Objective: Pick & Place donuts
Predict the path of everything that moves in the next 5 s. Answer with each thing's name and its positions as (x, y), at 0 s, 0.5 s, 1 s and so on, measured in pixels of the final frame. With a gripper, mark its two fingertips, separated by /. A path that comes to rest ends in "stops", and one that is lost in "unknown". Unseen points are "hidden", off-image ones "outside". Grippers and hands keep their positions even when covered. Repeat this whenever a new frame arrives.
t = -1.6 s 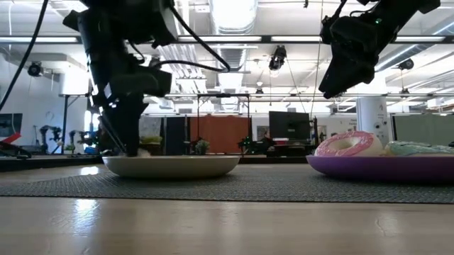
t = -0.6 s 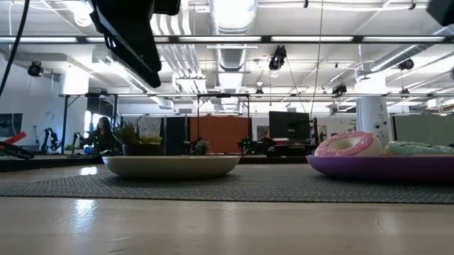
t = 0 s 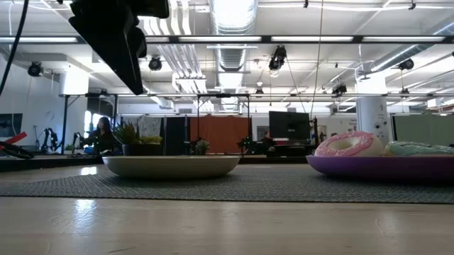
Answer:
red frosted donut: hidden hidden (279, 82) (224, 119) (202, 140) (200, 133) (196, 136) hidden hidden hidden (208, 127)
robot's left gripper: (140, 91)/(135, 84) (126, 93)/(118, 87) (88, 86)/(85, 65) (84, 91)/(81, 67) (84, 91)/(81, 68) (132, 79)/(134, 57) (184, 130)/(190, 121) (178, 118)/(184, 109) (183, 127)/(187, 120) (187, 166)/(189, 164) (196, 144)/(197, 144)
robot's right gripper: outside outside (340, 97)/(341, 98) (210, 121)/(212, 123) (202, 136)/(215, 143) (202, 129)/(215, 136) (197, 120)/(211, 128) (239, 91)/(246, 101) (285, 80)/(287, 94) (284, 83)/(288, 97) (278, 75)/(280, 89)

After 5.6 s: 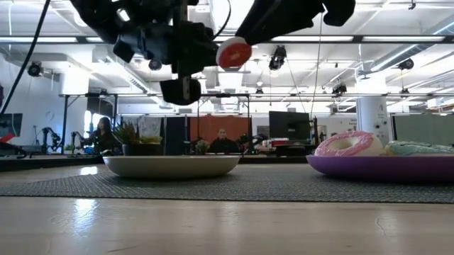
red frosted donut: (233, 53) (235, 59) (240, 45) (246, 30) (231, 79) (215, 127) (205, 151) (212, 160) stops
robot's left gripper: (228, 61)/(228, 61) (228, 67)/(228, 67) (236, 47)/(236, 47) (241, 47)/(242, 37) (200, 88)/(209, 78) (171, 35)/(176, 21) (160, 53)/(166, 40) (157, 44)/(162, 30) (153, 46)/(158, 32) (153, 45)/(156, 31) (151, 43)/(153, 28)
robot's right gripper: (247, 44)/(239, 39) (250, 35)/(239, 27) (250, 40)/(240, 32) (247, 40)/(243, 38) (248, 61)/(248, 63) (212, 128)/(215, 131) (202, 149)/(210, 156) (221, 144)/(233, 150) (334, 88)/(319, 99) outside outside

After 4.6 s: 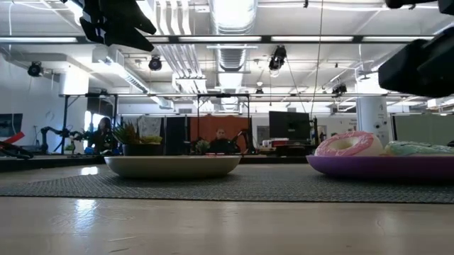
yellow frosted donut: hidden hidden (228, 118) (192, 140) hidden hidden hidden hidden hidden hidden hidden
robot's left gripper: (153, 45)/(156, 31) (150, 43)/(153, 28) (140, 52)/(141, 39) (117, 55)/(119, 43) (114, 58)/(117, 46) (124, 52)/(125, 38) (159, 38)/(155, 12) (170, 31)/(161, 9) (140, 60)/(129, 40) (131, 49)/(120, 27) (114, 43)/(95, 27)
robot's right gripper: outside outside (336, 127)/(336, 127) (190, 124)/(190, 124) (176, 140)/(185, 145) (269, 90)/(269, 96) outside/(314, 14) (342, 12)/(334, 31) (362, 86)/(357, 100) (366, 100)/(361, 113) (366, 100)/(361, 113)

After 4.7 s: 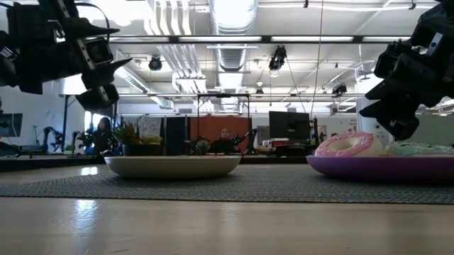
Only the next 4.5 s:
robot's left gripper: (129, 54)/(120, 30) (98, 40)/(75, 25) (105, 61)/(89, 49) (101, 58)/(83, 44) stops
robot's right gripper: (366, 100)/(361, 113) (366, 100)/(361, 113) (366, 100)/(361, 113) (366, 100)/(361, 113) (366, 100)/(361, 113) (381, 28)/(365, 40) (382, 41)/(369, 52) (382, 47)/(368, 56) stops

